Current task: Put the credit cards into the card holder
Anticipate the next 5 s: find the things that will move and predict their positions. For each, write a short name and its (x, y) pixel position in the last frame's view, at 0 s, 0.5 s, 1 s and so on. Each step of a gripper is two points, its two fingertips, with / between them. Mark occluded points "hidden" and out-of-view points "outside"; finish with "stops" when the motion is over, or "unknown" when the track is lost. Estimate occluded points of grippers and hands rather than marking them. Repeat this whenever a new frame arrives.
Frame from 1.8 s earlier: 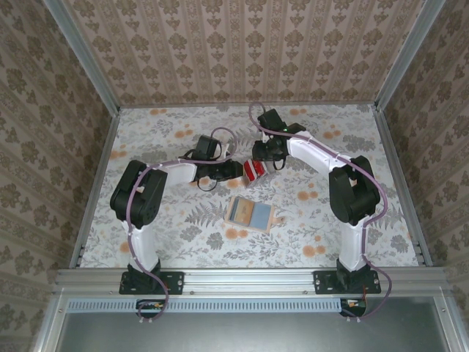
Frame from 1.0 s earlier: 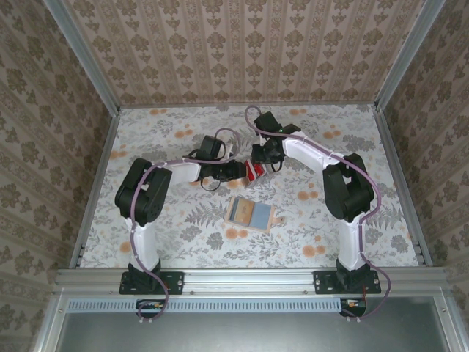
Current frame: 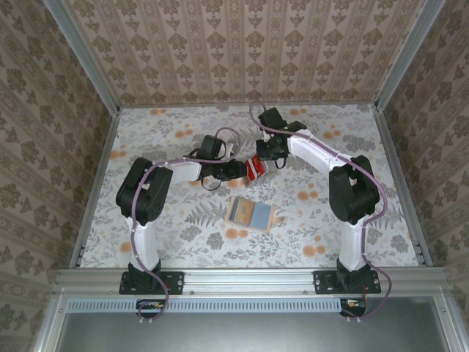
robot's right gripper: (262, 156)/(264, 156) (266, 151)/(267, 151) (274, 150)/(275, 150) (270, 156)/(271, 156) (268, 151)/(269, 151) (268, 150)/(269, 150) (269, 151)/(271, 150) (266, 152)/(271, 151) (265, 157)/(272, 155) (261, 161)/(268, 159) (265, 162)/(267, 161)

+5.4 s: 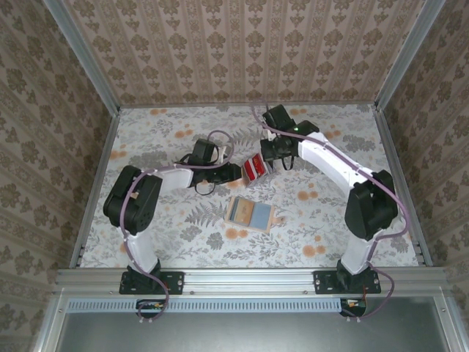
black credit card: (269, 161) (267, 157) (265, 152) (262, 148) (260, 143) (260, 145) (259, 147) (259, 149) (258, 162) (257, 175) (254, 199)
robot's left gripper: (237, 176)/(242, 175) (246, 156)/(249, 153) (250, 148)/(252, 144) (250, 147)/(252, 143) (253, 147)/(255, 143) (254, 145)/(254, 145) (254, 149)/(254, 149) (254, 151)/(254, 151) (253, 151)/(253, 150) (240, 156)/(243, 152) (229, 175)/(233, 172)
robot's right gripper: (269, 153)/(270, 153) (276, 153)/(276, 153) (267, 142)/(268, 142) (266, 140)/(266, 140) (267, 142)/(267, 142) (262, 143)/(265, 146) (266, 142)/(270, 145) (264, 146)/(265, 147) (263, 147)/(263, 147) (262, 167)/(262, 167) (258, 196)/(258, 196)

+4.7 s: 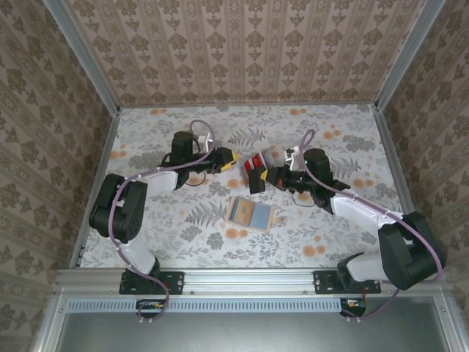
black credit card: (256, 180) (254, 207) (257, 215) (259, 215) (259, 212) (261, 213) (259, 215) (258, 214) stops
robot's left gripper: (235, 162)/(238, 158) (226, 187)/(231, 184) (226, 200)/(231, 197) (229, 204)/(234, 201) stops
robot's right gripper: (261, 176)/(262, 177) (259, 204)/(259, 204) (262, 211)/(263, 211) (265, 211)/(266, 211) (265, 210)/(265, 210) (267, 210)/(267, 210) (264, 211)/(264, 212) stops

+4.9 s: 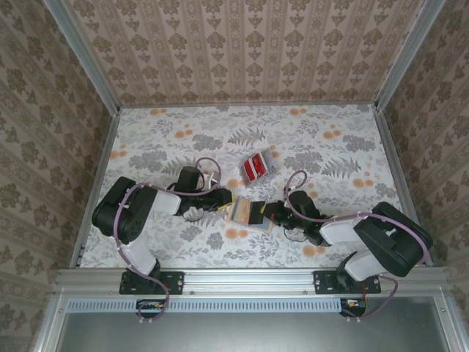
black credit card: (256, 213) (254, 212) (248, 210) (245, 210) (243, 210) (243, 210) hidden hidden hidden hidden hidden
beige card holder wallet: (251, 214) (251, 213) (248, 213) (249, 213) (249, 213) (250, 213) (248, 212) (244, 211) stops
robot's left gripper: (231, 203)/(234, 200) (230, 203)/(234, 200) (231, 203)/(233, 202) (231, 203)/(232, 202) (226, 203)/(228, 201) (226, 203)/(228, 201) (226, 203)/(228, 201) (226, 203)/(229, 201) (229, 202)/(231, 201) (212, 200)/(214, 198) (202, 190)/(205, 189)
robot's right gripper: (262, 210)/(263, 210) (261, 209)/(261, 210) (254, 208)/(255, 209) (247, 206)/(247, 206) (253, 200)/(260, 202) (272, 214)/(283, 214) (274, 215)/(281, 215) (271, 208)/(272, 208) (239, 197)/(239, 197) (223, 205)/(224, 205) (214, 203)/(224, 202)

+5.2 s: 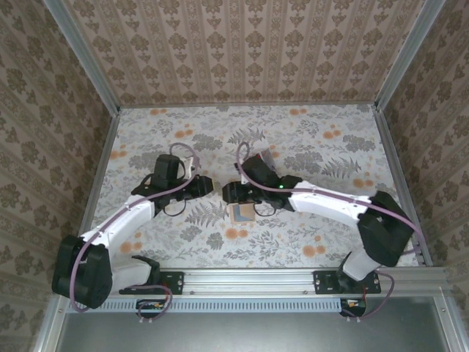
beige card holder wallet: (242, 209) (242, 209) (242, 209) (241, 208) (241, 208) hidden hidden (272, 205) stops
robot's left gripper: (210, 186)/(214, 185) (248, 189)/(252, 189) (233, 209)/(234, 209) (230, 207)/(230, 207) (217, 208)/(219, 208) (215, 204)/(217, 203) (224, 202)/(226, 202) (254, 189)/(256, 189) (261, 198)/(264, 199) stops
robot's right gripper: (224, 194)/(235, 193) (260, 205)/(270, 207) (249, 208)/(261, 210) (234, 202)/(242, 205) (259, 201)/(264, 201) (278, 201)/(289, 197) (288, 197)/(299, 197) (293, 200)/(300, 202) (293, 199)/(298, 200) (292, 196)/(295, 197) (292, 193)/(297, 195)

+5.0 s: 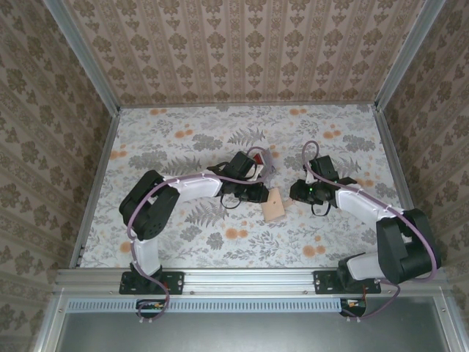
robot's left gripper: (264, 199)/(267, 199) (264, 199)/(267, 199) (264, 199)/(267, 199) (264, 200)/(267, 200) (266, 201)/(269, 201) (266, 201)/(270, 201) (266, 201)/(270, 201) (267, 201)/(270, 201) (267, 201)/(270, 201) (267, 201)/(270, 201) (249, 184)/(258, 185)
robot's right gripper: (292, 193)/(297, 195) (293, 198)/(296, 199) (294, 197)/(297, 198) (292, 194)/(292, 195) (280, 198)/(281, 198) (277, 202)/(277, 202) (277, 203)/(277, 203) (276, 204)/(276, 204) (275, 205)/(276, 205) (275, 205)/(276, 205) (276, 193)/(288, 193)

